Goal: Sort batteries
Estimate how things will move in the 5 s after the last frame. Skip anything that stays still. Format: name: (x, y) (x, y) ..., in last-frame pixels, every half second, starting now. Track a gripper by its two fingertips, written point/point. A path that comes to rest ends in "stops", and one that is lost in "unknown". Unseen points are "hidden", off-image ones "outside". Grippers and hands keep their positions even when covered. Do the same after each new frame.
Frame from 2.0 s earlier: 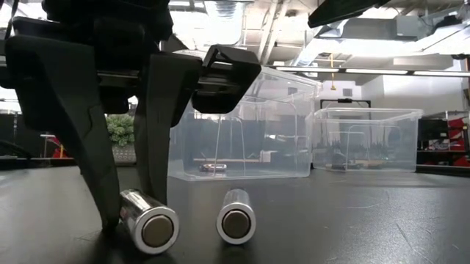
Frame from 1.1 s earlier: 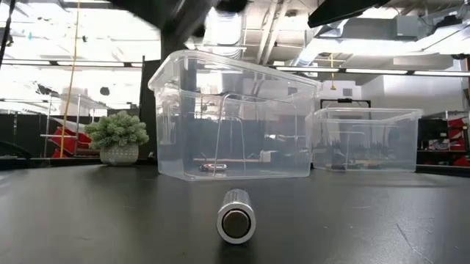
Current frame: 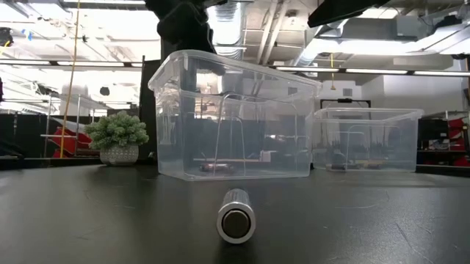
silver battery: (226, 169) (237, 169) hidden hidden hidden hidden hidden (239, 169) (241, 169) (245, 169) (245, 169)
silver battery: (236, 216) (236, 216) (236, 216) (237, 216) (237, 216) hidden hidden hidden (216, 85) (206, 169) (206, 169)
left gripper: (209, 68)/(222, 73) outside outside outside (198, 230)/(272, 200) (207, 152)/(258, 132) (217, 74)/(244, 65) (223, 23)/(230, 21) (211, 64)/(219, 64) (179, 64)/(192, 67) (149, 72)/(159, 71)
right gripper: (309, 26)/(308, 20) (309, 26)/(308, 20) (309, 26)/(308, 20) (309, 26)/(308, 19) (309, 26)/(308, 19) (308, 21)/(307, 15) (307, 17)/(305, 11) (305, 14)/(303, 7) (305, 24)/(302, 18) (304, 69)/(300, 66) (312, 92)/(308, 89)

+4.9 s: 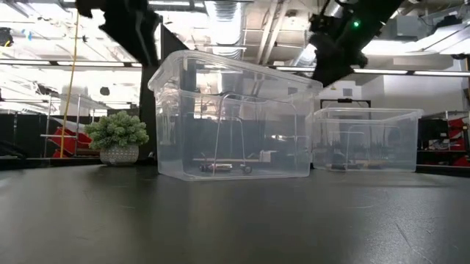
silver battery: (245, 169) (245, 169) (245, 169) (238, 168) (222, 169) (213, 169) (209, 169) stops
silver battery: (206, 169) (206, 169) (206, 169) (201, 169) (187, 169) (177, 169) (171, 169) stops
clear plastic bin: (234, 119) (233, 119) (232, 119) (225, 118) (212, 116) (206, 115) stops
left gripper: (148, 69)/(159, 69) (153, 83)/(161, 82) (158, 97)/(163, 95) (158, 105)/(163, 102) (153, 109)/(158, 107) (148, 111)/(152, 108) (142, 112)/(146, 110) (131, 108)/(137, 107) (136, 71)/(141, 69) (141, 66)/(147, 64) (145, 62)/(150, 61)
right gripper: (312, 89)/(308, 87) (312, 103)/(308, 99) (312, 116)/(307, 112) (299, 122)/(294, 117) (279, 116)/(275, 112) (273, 114)/(270, 110) (276, 114)/(273, 110) (296, 108)/(292, 104) (317, 84)/(315, 81) (313, 98)/(319, 98) (310, 115)/(320, 115)

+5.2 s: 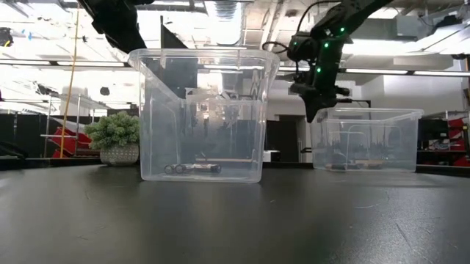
clear plastic bin: (364, 139) (363, 139) (347, 137) (322, 135) (328, 121) (345, 111) (347, 116) stops
left gripper: (145, 62)/(150, 61) (145, 62)/(150, 61) (145, 62)/(150, 61) (145, 62)/(150, 61) (145, 62)/(150, 61) (145, 62)/(150, 61) (145, 62)/(150, 61) (145, 62)/(150, 61) (145, 62)/(150, 61) (144, 55)/(149, 53) (144, 37)/(147, 35)
right gripper: (309, 123)/(317, 121) (310, 124)/(317, 123) (314, 124)/(319, 123) (318, 122)/(322, 122) (327, 95)/(330, 94) (347, 78)/(350, 78) (356, 84)/(363, 83) (362, 88)/(371, 86) (360, 87)/(372, 85) (358, 87)/(373, 84) outside

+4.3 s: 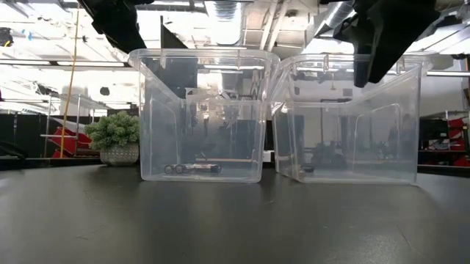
left gripper: (145, 62)/(150, 61) (144, 44)/(148, 42) (144, 27)/(146, 24) (143, 9)/(145, 5) (133, 35)/(135, 31) (124, 61)/(125, 57) (118, 68)/(119, 64) stops
right gripper: (358, 87)/(373, 84) outside outside outside outside (384, 42)/(386, 45) (383, 47)/(385, 50) (384, 50)/(385, 55) stops

